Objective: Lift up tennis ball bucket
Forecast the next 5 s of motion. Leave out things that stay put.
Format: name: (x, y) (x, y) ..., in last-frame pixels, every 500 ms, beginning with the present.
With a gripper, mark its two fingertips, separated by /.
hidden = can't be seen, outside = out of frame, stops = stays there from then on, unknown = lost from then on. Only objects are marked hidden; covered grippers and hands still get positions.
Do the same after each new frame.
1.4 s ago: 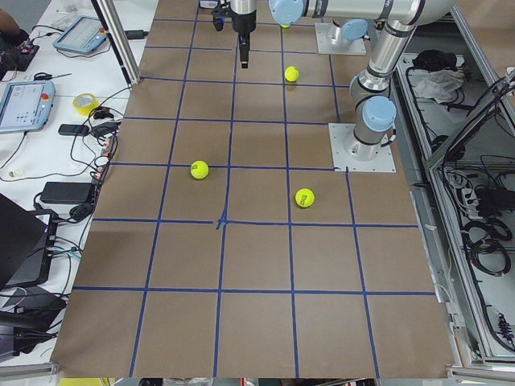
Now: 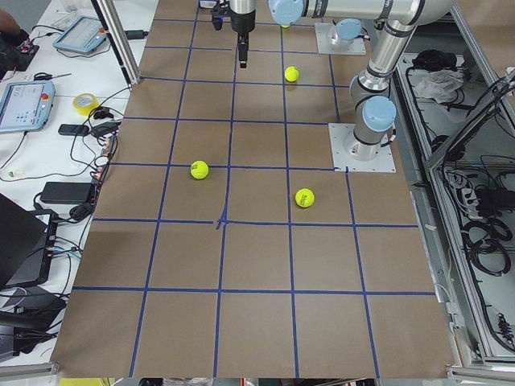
white and blue tennis ball can: (209, 3) (209, 3) (209, 3) (209, 3) (209, 3) (209, 3) (208, 3) (207, 2) (206, 8) (204, 27) (203, 46)
robot's left gripper: (243, 69)/(244, 52) (244, 69)/(244, 53) (244, 69)/(244, 53) (244, 69)/(244, 53) (243, 69)/(243, 53) (243, 69)/(243, 53) (243, 69)/(243, 53) (243, 69)/(243, 53) (241, 71)/(241, 54) (240, 73)/(239, 56) (237, 86)/(235, 68)
robot's right gripper: outside outside outside outside (216, 3)/outside (219, 8)/outside (220, 9)/(220, 1) (219, 6)/outside (216, 7)/(214, 1) (213, 24)/(208, 18) (215, 46)/(206, 41)

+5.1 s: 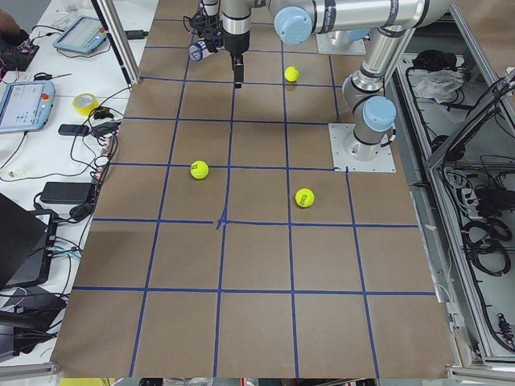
white and blue tennis ball can: (203, 49) (213, 65) (222, 81) (228, 91) (229, 94) (230, 94) (230, 94) (230, 93) (229, 89) (229, 85) (230, 83)
robot's left gripper: (238, 87)/(235, 69) (240, 100)/(234, 82) (240, 105)/(234, 87) (240, 106)/(234, 87) (240, 106)/(233, 87) (240, 106)/(234, 88) (239, 106)/(233, 86) (226, 105)/(223, 83) (219, 105)/(217, 82) (217, 106)/(217, 85) (219, 103)/(220, 82)
robot's right gripper: (216, 50)/(206, 44) (226, 73)/(214, 70) (232, 84)/(221, 83) (235, 87)/(223, 85) (239, 89)/(224, 87) (241, 89)/(223, 86) (238, 68)/(219, 64) (224, 39)/(208, 31) (226, 12)/(215, 2) outside outside

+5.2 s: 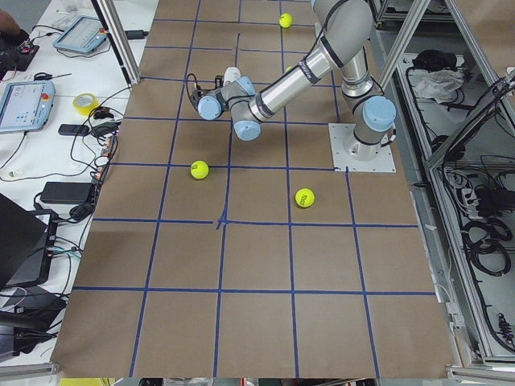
white and blue tennis ball can: (230, 83) (230, 83) (230, 83) (230, 83) (224, 81) (211, 78) (199, 81) stops
robot's left gripper: (222, 102)/(223, 82) (228, 102)/(228, 82) (230, 100)/(230, 80) (231, 94)/(231, 85) (223, 83)/(223, 83) (208, 67)/(208, 67) (200, 67)/(200, 67) (203, 69)/(203, 69) (204, 71)/(205, 68) (204, 71)/(206, 56) (208, 62)/(211, 46)

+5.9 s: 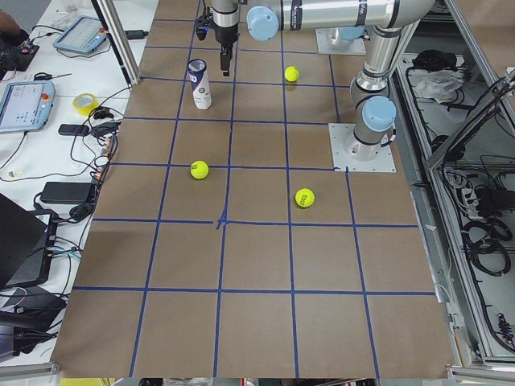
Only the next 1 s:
robot's left gripper: (225, 76)/(228, 59) (235, 75)/(236, 58) (238, 74)/(240, 57)

